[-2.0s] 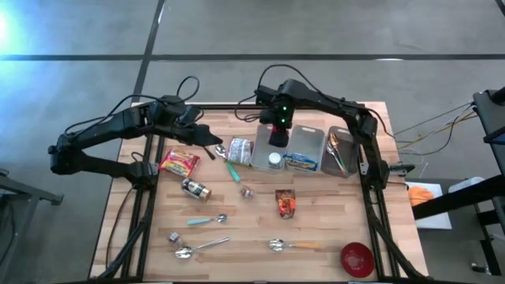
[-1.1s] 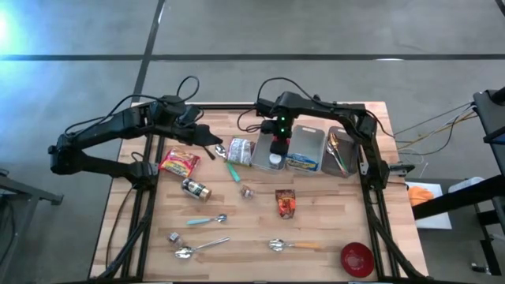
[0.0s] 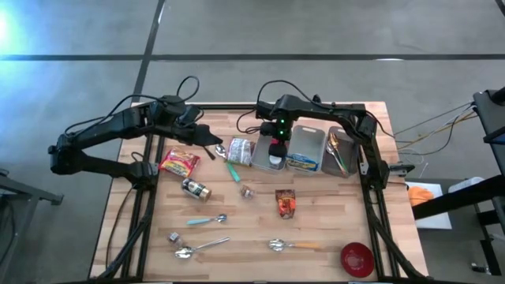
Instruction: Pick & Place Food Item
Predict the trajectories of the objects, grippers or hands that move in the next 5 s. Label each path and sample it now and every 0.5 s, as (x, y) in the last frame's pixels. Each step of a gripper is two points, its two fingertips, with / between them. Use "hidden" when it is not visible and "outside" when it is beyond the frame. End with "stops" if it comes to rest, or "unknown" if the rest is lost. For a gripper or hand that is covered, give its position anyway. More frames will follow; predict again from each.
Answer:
spice jar with tan lid: (196, 189) (196, 189) (196, 189) (196, 189) (196, 189) (196, 189) (196, 189) (196, 189) (197, 190) (204, 188) (220, 181)
robot's left gripper: (212, 141)/(222, 142) (212, 141)/(222, 142) (212, 146)/(221, 152) (222, 152)/(231, 162) (201, 164)/(211, 176) (205, 172)/(199, 193) (198, 178)/(195, 197) (200, 180)/(196, 199) (201, 181)/(197, 200) (200, 185)/(196, 200) (206, 187)/(205, 201)
robot's right gripper: (277, 156)/(280, 145) (279, 151)/(282, 139) (281, 145)/(285, 132) (287, 161)/(292, 146) (283, 176)/(289, 162) (282, 179)/(287, 165) (283, 184)/(288, 170) stops

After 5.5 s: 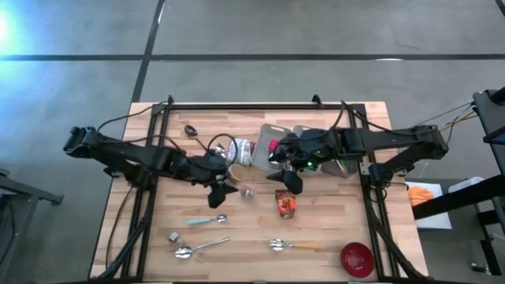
spice jar with tan lid: (236, 174) (239, 173) (242, 172) (243, 170) (243, 171) (244, 171) (244, 171) (245, 171) (245, 170) (247, 169) (253, 156)
robot's left gripper: (235, 175)/(238, 189) (243, 169)/(247, 184) (243, 170)/(247, 184) (244, 169)/(247, 184) (244, 169)/(247, 184) (244, 170)/(247, 185) (245, 170)/(248, 185) (246, 170)/(249, 185) (247, 169)/(250, 184) (247, 170)/(250, 184) (243, 167)/(246, 183)
robot's right gripper: (266, 177)/(268, 161) (253, 180)/(255, 163) (243, 182)/(244, 165) (245, 174)/(248, 156) (246, 174)/(248, 156) (248, 179)/(250, 156) (244, 183)/(245, 160) (242, 181)/(242, 159) (240, 181)/(241, 161) (240, 179)/(241, 164) (249, 169)/(250, 154)

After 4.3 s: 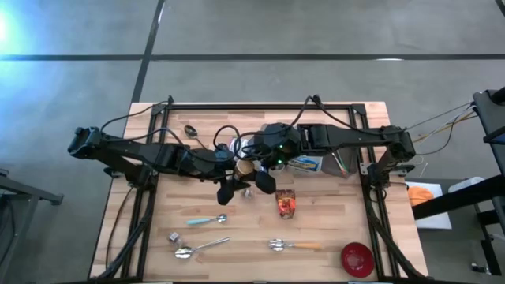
spice jar with tan lid: (245, 170) (249, 168) (260, 139) (263, 142) (265, 144) (266, 152) (264, 155) stops
robot's left gripper: (247, 169)/(250, 184) (246, 168)/(250, 188) (233, 163)/(238, 176) (229, 165)/(235, 175) (229, 162)/(235, 172) (229, 162)/(235, 172) (229, 162)/(235, 172) (229, 162)/(235, 172) (229, 162)/(235, 172) (229, 162)/(235, 172) (222, 163)/(229, 173)
robot's right gripper: (240, 178)/(241, 164) (245, 176)/(245, 162) (257, 144)/(261, 130) (260, 139)/(266, 128) (260, 147)/(266, 135) (262, 156)/(263, 143) (261, 161)/(261, 148) (263, 164)/(262, 152) (262, 166)/(261, 150) (262, 165)/(262, 148) (261, 156)/(262, 138)

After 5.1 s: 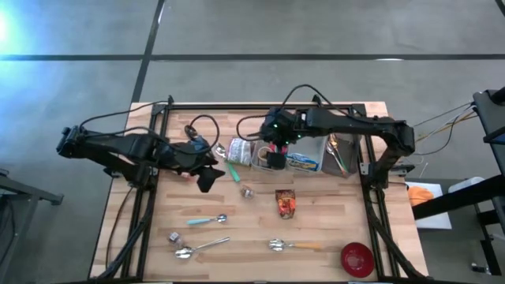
spoon with light blue handle: (208, 220) (208, 220) (208, 220) (208, 220) (208, 220) (207, 218) (212, 210) (223, 174) (232, 138) (238, 140) (238, 138)
robot's left gripper: (218, 162)/(225, 173) (213, 174)/(218, 185) (202, 196)/(205, 210) (195, 212)/(197, 225) (188, 216)/(192, 229) (190, 219)/(192, 226) (197, 222)/(198, 224) (218, 190)/(219, 191) (235, 161)/(235, 162) (242, 163)/(242, 164) (243, 162)/(243, 163)
robot's right gripper: (263, 158)/(265, 140) (269, 180)/(272, 161) (276, 177)/(281, 158) (285, 172)/(289, 155) (283, 178)/(287, 160) (283, 177)/(287, 160) (282, 177)/(285, 160) (275, 172)/(278, 156) (259, 170)/(259, 157) (243, 161)/(245, 149) (235, 156)/(239, 143)

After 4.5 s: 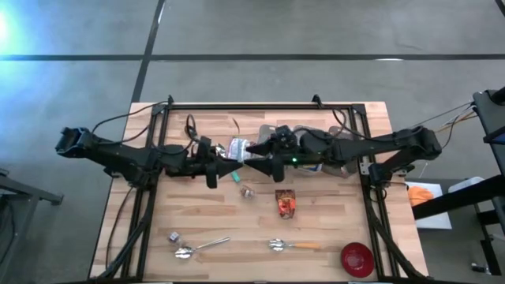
spoon with light blue handle: (238, 140) (238, 138) (237, 136) (240, 135) (249, 134) (279, 123) (315, 118) (331, 129) (335, 141) (336, 146) (336, 149)
robot's right gripper: (243, 161)/(245, 149) (235, 156)/(239, 143) (236, 151)/(237, 146) (236, 151)/(237, 150) (241, 150)/(241, 149) (278, 134)/(278, 133) (318, 128)/(319, 127) (335, 138)/(336, 137) (342, 151)/(344, 151) (343, 150)/(344, 150) (341, 155)/(342, 154)

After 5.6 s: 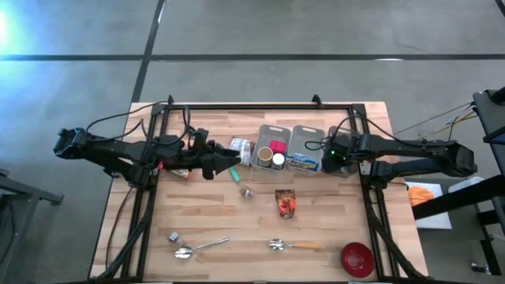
robot's left gripper: (240, 153)/(241, 160) (240, 153)/(242, 159) (240, 154)/(242, 160) (237, 169)/(240, 176) (220, 193)/(223, 205) (207, 215)/(209, 230) (189, 240)/(192, 255) (192, 245)/(193, 255) (199, 242)/(200, 251) stops
robot's right gripper: (338, 161)/(339, 161) (337, 162)/(338, 162) (332, 165)/(339, 161) (329, 163)/(339, 159) (326, 155)/(336, 150) stops

